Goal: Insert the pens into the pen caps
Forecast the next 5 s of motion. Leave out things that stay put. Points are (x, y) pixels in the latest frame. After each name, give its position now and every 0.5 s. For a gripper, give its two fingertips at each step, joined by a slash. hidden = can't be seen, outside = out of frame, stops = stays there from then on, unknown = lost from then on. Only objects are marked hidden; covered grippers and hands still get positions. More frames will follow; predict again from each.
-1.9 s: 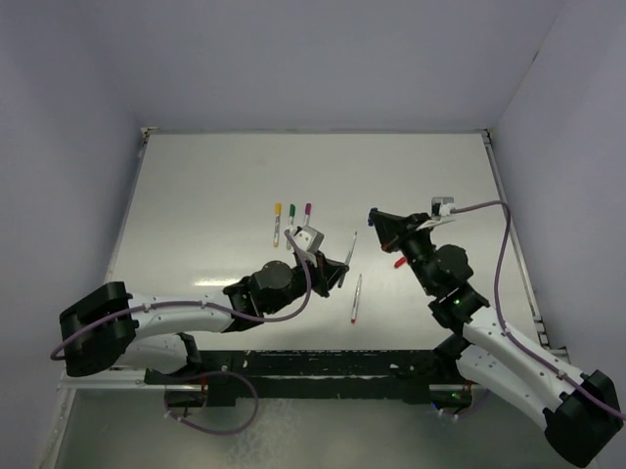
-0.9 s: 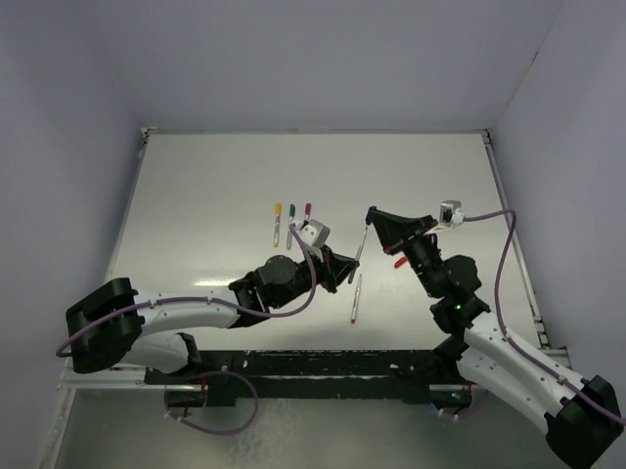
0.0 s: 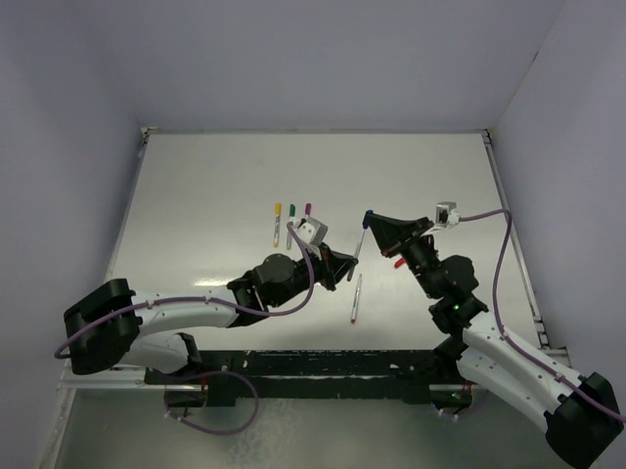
white pen with blue tip: (357, 253) (353, 251) (353, 250) (352, 248) (345, 239) (328, 241) hidden (322, 229) stops
blue pen cap: (367, 219) (360, 225) (360, 226) (359, 225) (351, 215) (333, 223) hidden hidden hidden hidden (326, 211)
robot's left gripper: (356, 258)/(357, 258) (353, 253)/(354, 253) (354, 251)/(354, 251) (352, 248)/(352, 248) (346, 244)/(346, 244) (326, 249)/(326, 249) (318, 231)/(319, 231) (320, 231)/(324, 232) (318, 230)/(326, 232) (321, 217)/(332, 218) (342, 267)/(353, 272)
robot's right gripper: (369, 214)/(369, 214) (361, 220)/(361, 220) (359, 224)/(359, 224) (357, 225)/(357, 225) (352, 222)/(356, 222) (366, 213)/(377, 211) (380, 232)/(392, 231) (380, 236)/(392, 236) (380, 238)/(391, 237) (381, 240)/(398, 242) (394, 249)/(420, 256)

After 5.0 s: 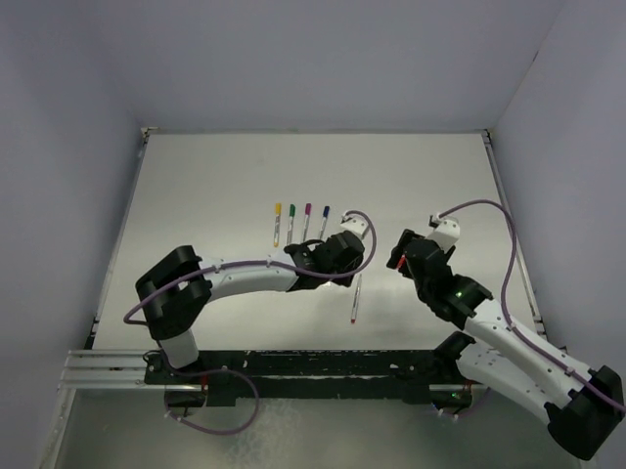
white pen with red tip: (356, 298) (356, 298) (353, 296) (350, 294) (344, 293) (327, 291) hidden hidden hidden hidden hidden
robot's left gripper: (342, 268)/(353, 273) (346, 295)/(358, 303) (347, 295)/(359, 303) (342, 296)/(348, 299) (345, 298)/(346, 298) (327, 294)/(327, 294) (322, 290)/(323, 290) stops
robot's right gripper: (395, 249)/(420, 257) (403, 247)/(428, 257) (405, 247)/(428, 259) (404, 247)/(428, 259) (406, 250)/(429, 261) (400, 262)/(415, 269) (398, 256)/(412, 263) (395, 253)/(407, 259) (397, 253)/(407, 259) (399, 257)/(405, 261) (401, 262)/(402, 262)

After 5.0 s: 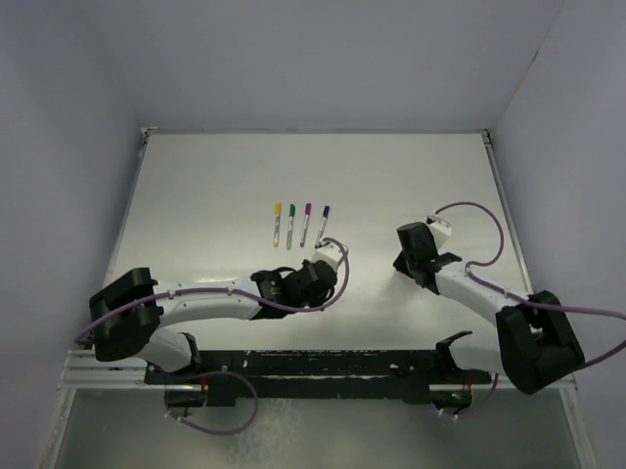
white pen with red tip: hidden hidden (356, 272) (365, 267) (370, 263) (370, 262) (369, 260) (369, 258) (369, 256) (370, 252) (369, 248)
red pen cap: hidden (394, 233) (393, 217) (386, 217) (382, 221) (383, 223) (382, 226) (380, 230) (378, 233) (378, 229) (377, 224)
robot's left gripper: (325, 289)/(325, 289) (343, 285)/(343, 285) (353, 278)/(353, 278) (363, 272)/(364, 272) (371, 268)/(371, 268) (370, 267)/(370, 267) (369, 266)/(370, 266) (368, 264)/(368, 264) (370, 258)/(370, 258) (372, 252)/(372, 252) (373, 248)/(373, 248)
robot's right gripper: (402, 261)/(403, 261) (394, 225)/(394, 225) (394, 212)/(395, 212) (387, 212)/(387, 212) (382, 220)/(383, 220) (384, 221)/(384, 220) (383, 222)/(384, 222) (382, 225)/(382, 224) (376, 232)/(377, 231) stops

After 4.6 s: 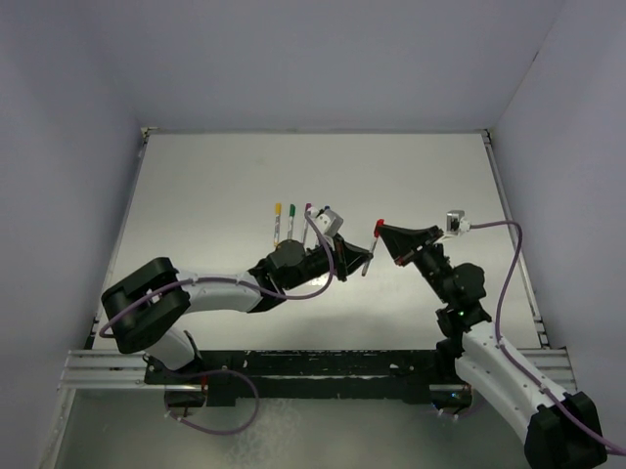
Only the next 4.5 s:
white pen with red tip: (371, 251) (369, 246) (367, 241) (346, 238) (346, 237) (339, 233) stops
red pen cap: (378, 228) (377, 222) (376, 217) (353, 220) (354, 217) hidden hidden hidden (343, 214) (343, 214)
robot's left gripper: (371, 251)/(372, 251) (373, 247)/(373, 247) (368, 242)/(368, 242) (345, 243)/(345, 243) (348, 239)/(348, 239) (338, 230)/(339, 230) (336, 232)/(340, 233) (335, 231)/(342, 233) (338, 201)/(347, 204) (278, 218)/(295, 222)
robot's right gripper: (376, 229)/(376, 228) (376, 226)/(377, 226) (374, 217)/(375, 217) (381, 208)/(395, 207) (390, 227)/(408, 231) (390, 232)/(408, 236) (389, 235)/(407, 239) (388, 235)/(406, 239) (390, 236)/(408, 240) (399, 237)/(430, 246)

